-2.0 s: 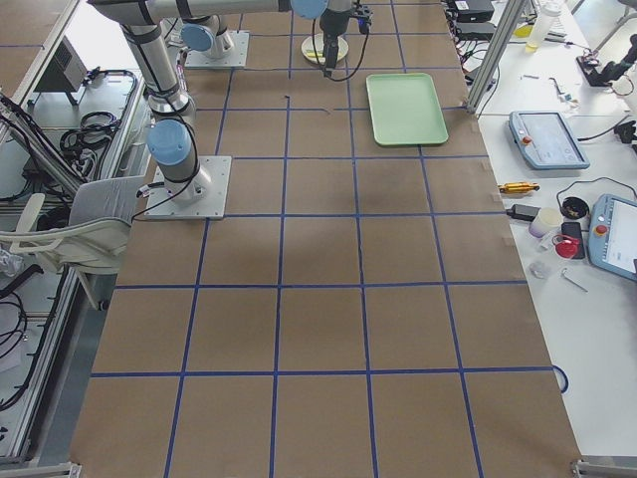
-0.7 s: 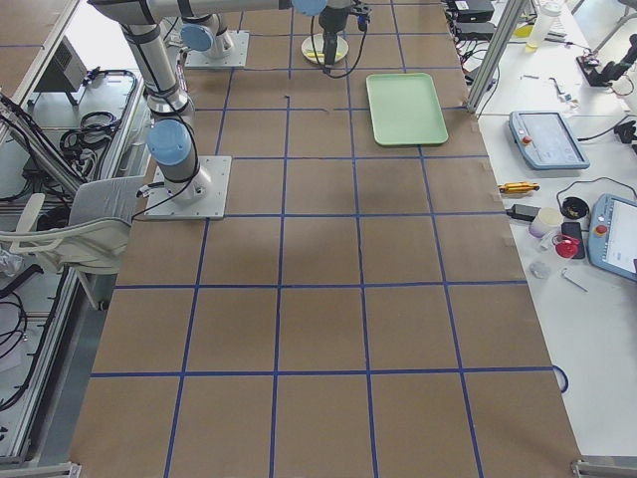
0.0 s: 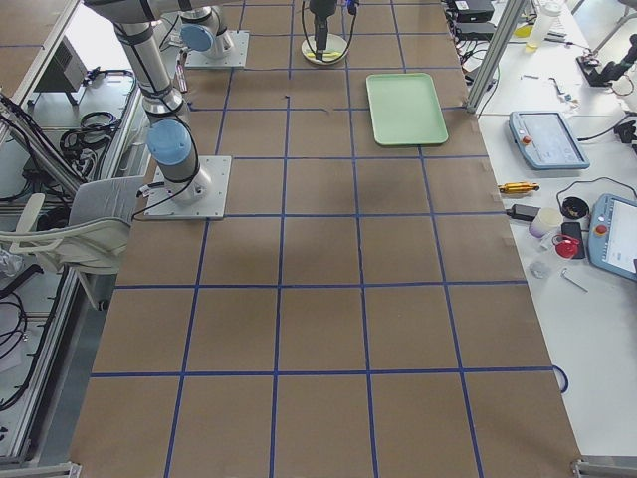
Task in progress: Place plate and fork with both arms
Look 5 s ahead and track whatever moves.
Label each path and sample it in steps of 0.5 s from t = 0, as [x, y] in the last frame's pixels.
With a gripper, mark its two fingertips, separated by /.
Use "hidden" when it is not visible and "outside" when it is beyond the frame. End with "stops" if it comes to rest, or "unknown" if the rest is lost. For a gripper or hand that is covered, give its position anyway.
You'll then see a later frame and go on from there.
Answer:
robot's left gripper: outside/[325, 11] outside/[325, 13] outside/[326, 13] outside/[328, 10] outside/[329, 8] outside outside/[336, 5] [326, 8]/[327, 18] [321, 23]/[322, 31] [319, 30]/[320, 35] [322, 32]/[322, 33]
robot's right gripper: [318, 42]/[319, 59] [315, 41]/[316, 59] [319, 43]/[320, 60] [321, 43]/[322, 61] [328, 51]/[328, 70] [332, 58]/[331, 77] stops

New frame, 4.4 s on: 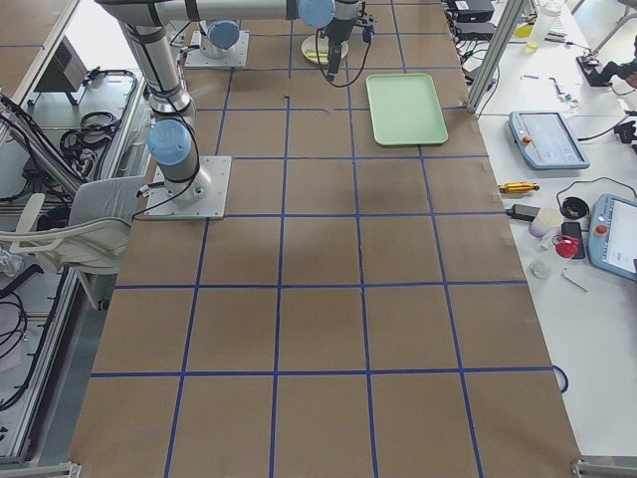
white round plate: [324, 48] [332, 44] [339, 40] [353, 41] [384, 55] [399, 74] [403, 92] [402, 95] [401, 99] stops
yellow plastic fork: [323, 54] [331, 49] [339, 45] [353, 46] [384, 63] [399, 82] [402, 99] [401, 102] [400, 105] stops
pale green spoon: [320, 47] [328, 43] [335, 40] [349, 41] [380, 57] [394, 76] [397, 92] [396, 95] stops
robot's left gripper: [320, 28]/[320, 35] [320, 33]/[320, 34] [331, 24]/[331, 25] [346, 19]/[346, 19] [373, 35]/[373, 35] [391, 66]/[392, 66] [390, 81]/[391, 82] [389, 85]/[390, 86] [389, 58]/[394, 65] [369, 17]/[371, 30] [358, 13]/[358, 27]
robot's right gripper: [330, 61]/[329, 81] [330, 62]/[329, 81] [329, 62]/[329, 81] [329, 62]/[328, 81] [328, 62]/[328, 81] [327, 63]/[326, 82] [326, 63]/[325, 83] [326, 64]/[325, 83] [340, 65]/[340, 84] [374, 76]/[375, 94] [385, 86]/[387, 99]

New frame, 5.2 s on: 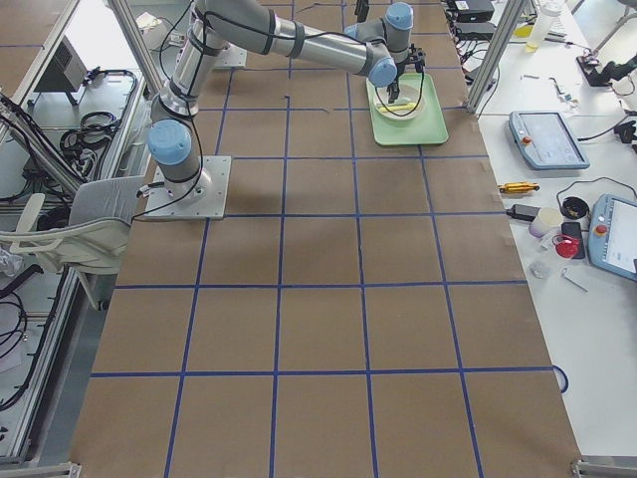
yellow plastic fork: [399, 108] [399, 108] [399, 108] [399, 108] [399, 108] [399, 106] [399, 102] [401, 110] [402, 118] [404, 126] [403, 130]
robot's right gripper: [388, 90]/[390, 102] [391, 99]/[392, 108] [387, 103]/[389, 112] [386, 106]/[387, 114] [385, 107]/[386, 115] [384, 107]/[386, 115] [385, 110]/[386, 112] [389, 103]/[389, 105] [397, 107]/[397, 109] [390, 128]/[390, 130] [388, 132]/[388, 137]

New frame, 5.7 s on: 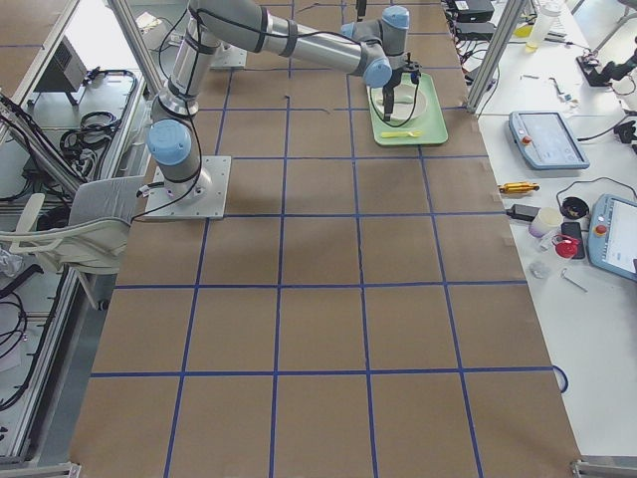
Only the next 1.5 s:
robot's left gripper: [358, 6]/[359, 19] outside/[352, 7] outside/[346, 8] outside/[342, 6]
robot's right gripper: [381, 103]/[382, 118] [362, 73]/[361, 92] [346, 59]/[345, 77] [343, 65]/[342, 83]

